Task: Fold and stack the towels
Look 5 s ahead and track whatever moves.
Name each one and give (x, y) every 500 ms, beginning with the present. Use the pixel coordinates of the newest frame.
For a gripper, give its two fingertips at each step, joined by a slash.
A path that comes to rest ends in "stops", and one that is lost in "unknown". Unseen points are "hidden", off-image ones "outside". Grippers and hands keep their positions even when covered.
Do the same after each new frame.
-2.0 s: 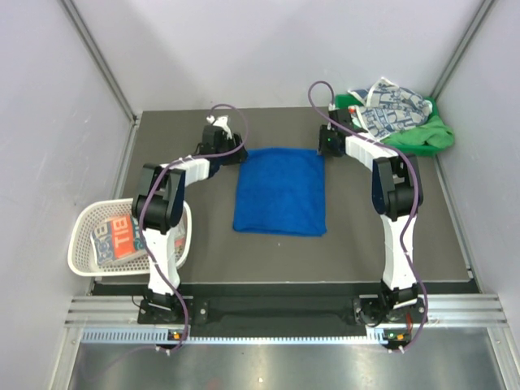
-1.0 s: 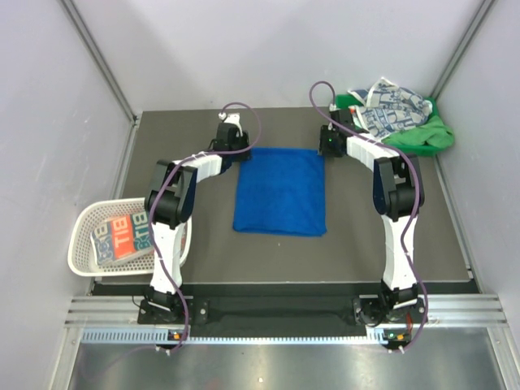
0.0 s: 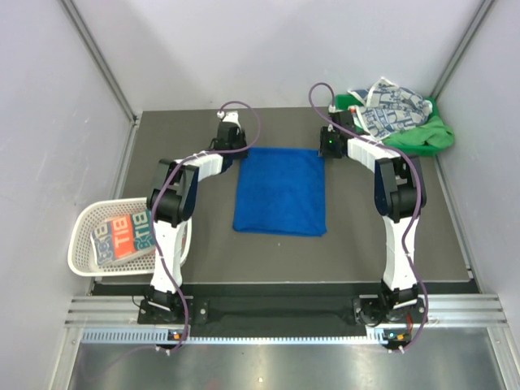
blue towel: (280, 193) (280, 193) (280, 193) (280, 193) (280, 191) (281, 186) (281, 181) (281, 190) (281, 198) stops
robot's left gripper: (239, 150)/(246, 150) (244, 150)/(246, 150) (246, 150)/(247, 149) (246, 150)/(247, 149) (246, 149)/(246, 149) (241, 145)/(241, 145) (240, 139)/(240, 139) (239, 158)/(239, 158) (234, 181)/(234, 181) (237, 189)/(237, 189) (239, 194)/(239, 194)
robot's right gripper: (319, 155)/(326, 156) (317, 151)/(322, 151) (318, 153)/(324, 153) (316, 153)/(322, 153) (318, 154)/(318, 154) (316, 143)/(316, 143) (321, 140)/(321, 140) (326, 160)/(326, 160) (323, 187)/(323, 187) (325, 187)/(325, 187) (327, 196)/(327, 196)

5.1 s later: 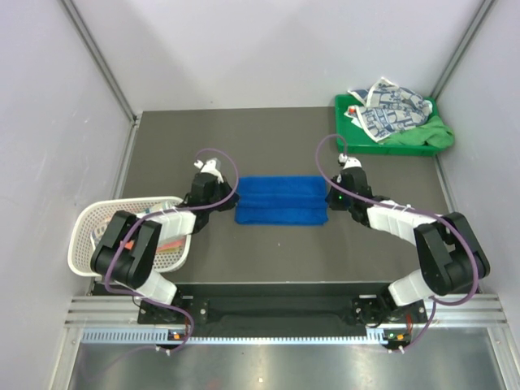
robot's left gripper: (239, 197)/(239, 197) (236, 202)/(238, 202) (232, 200)/(235, 199) (245, 207)/(246, 207) (238, 214)/(240, 213) (230, 188)/(235, 187) (199, 192)/(204, 191) (190, 205)/(196, 205) stops
robot's right gripper: (327, 199)/(327, 199) (325, 205)/(326, 205) (326, 204)/(330, 204) (316, 212)/(321, 212) (317, 221)/(322, 221) (276, 192)/(285, 191) (232, 197)/(248, 195) (238, 202)/(256, 199) stops

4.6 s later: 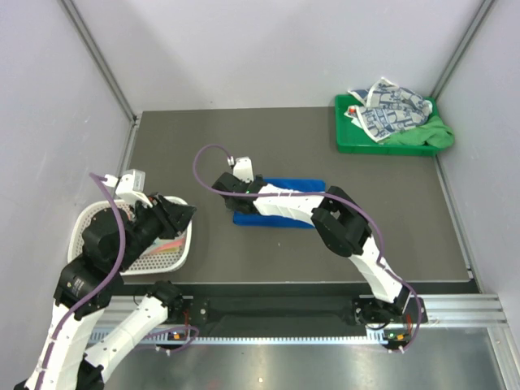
blue towel: (279, 203) (279, 203) (279, 203) (276, 205) (270, 210) (244, 214) (182, 209) (164, 216) (159, 216) (154, 217) (149, 218)
robot's left gripper: (190, 207)/(196, 206) (187, 206)/(193, 205) (186, 205)/(192, 204) (179, 200)/(185, 200) (177, 198)/(183, 197) (177, 198)/(182, 197) (173, 200)/(178, 199) (161, 201)/(166, 200) (163, 203)/(168, 202) stops
robot's right gripper: (235, 202)/(256, 199) (234, 203)/(254, 199) (238, 205)/(252, 202) (246, 206)/(247, 205) (246, 218)/(247, 218) (226, 214)/(226, 214) (175, 196)/(176, 196) (136, 206)/(136, 206) (121, 202)/(121, 203) (114, 207)/(114, 207) (111, 210)/(111, 210)

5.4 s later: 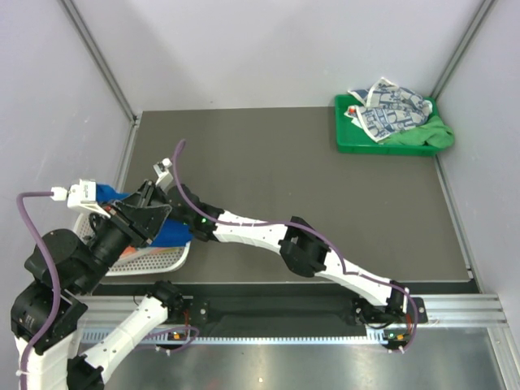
blue towel: (146, 219) (144, 223) (143, 227) (140, 232) stops
robot's left gripper: (165, 205)/(169, 204) (165, 206)/(170, 206) (167, 206)/(171, 206) (168, 206)/(173, 206) (168, 206)/(173, 205) (175, 194)/(180, 192) (224, 172)/(230, 171) (249, 184)/(255, 183) (254, 184)/(260, 183) stops
robot's right gripper: (109, 209)/(109, 210) (106, 215)/(107, 215) (108, 218)/(109, 219) (104, 218)/(114, 223) (104, 219)/(116, 224) (127, 212)/(143, 214) (237, 140)/(255, 146) (359, 88)/(378, 98) (371, 122)/(389, 128) (374, 124)/(387, 127) (383, 123)/(383, 123)

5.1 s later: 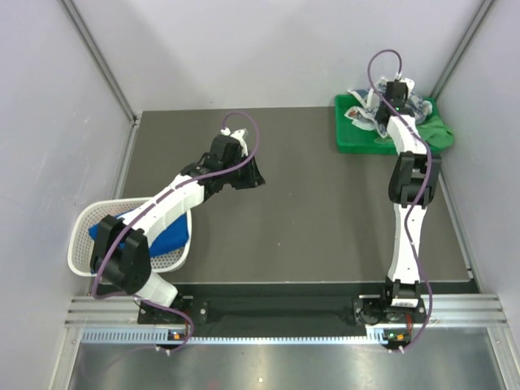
blue and white patterned towel: (391, 106) (382, 88) (308, 150) (282, 241) (280, 251) (279, 251) (279, 251) (279, 249) (276, 245) stops
robot's left gripper: (259, 183)/(264, 182) (257, 177)/(263, 176) (228, 154)/(233, 153) (233, 175)/(238, 174) (259, 202)/(266, 201) (273, 202)/(279, 201) (278, 207)/(285, 207) (279, 209)/(279, 209) (245, 223)/(245, 223) (243, 205)/(253, 204) (240, 196)/(253, 195)
robot's right gripper: (384, 118)/(384, 118) (388, 74)/(388, 74) (305, 147)/(305, 147) (265, 284)/(265, 284) (304, 232)/(315, 231) (320, 205)/(330, 206) (314, 201)/(323, 202) (319, 201)/(319, 201) (323, 193)/(324, 193) (319, 191)/(327, 191) (314, 194)/(323, 193)

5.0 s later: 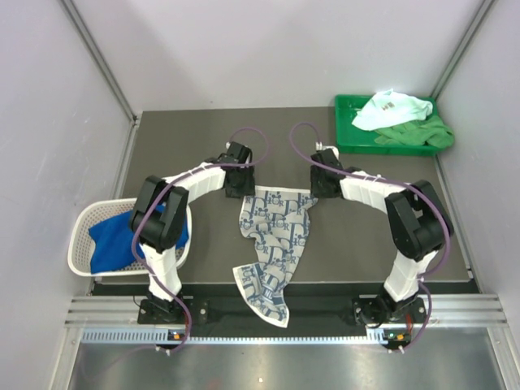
blue and white patterned towel: (275, 246) (275, 246) (275, 237) (277, 217) (283, 200) (280, 174) (278, 178) (276, 183) (276, 200) (276, 202) (276, 205)
robot's left gripper: (240, 196)/(253, 195) (249, 193)/(251, 192) (247, 186)/(247, 186) (242, 158)/(242, 158) (221, 152)/(221, 152) (235, 115)/(235, 115) (233, 120)/(233, 120) (236, 136)/(236, 136) (241, 184)/(241, 184) (240, 192)/(240, 192) (239, 207)/(239, 207)
robot's right gripper: (314, 194)/(323, 193) (313, 194)/(317, 194) (313, 188)/(313, 188) (322, 153)/(322, 153) (352, 143)/(352, 143) (335, 107)/(335, 107) (307, 107)/(307, 107) (310, 131)/(310, 131) (314, 180)/(314, 180) (314, 187)/(314, 187) (312, 206)/(312, 206)

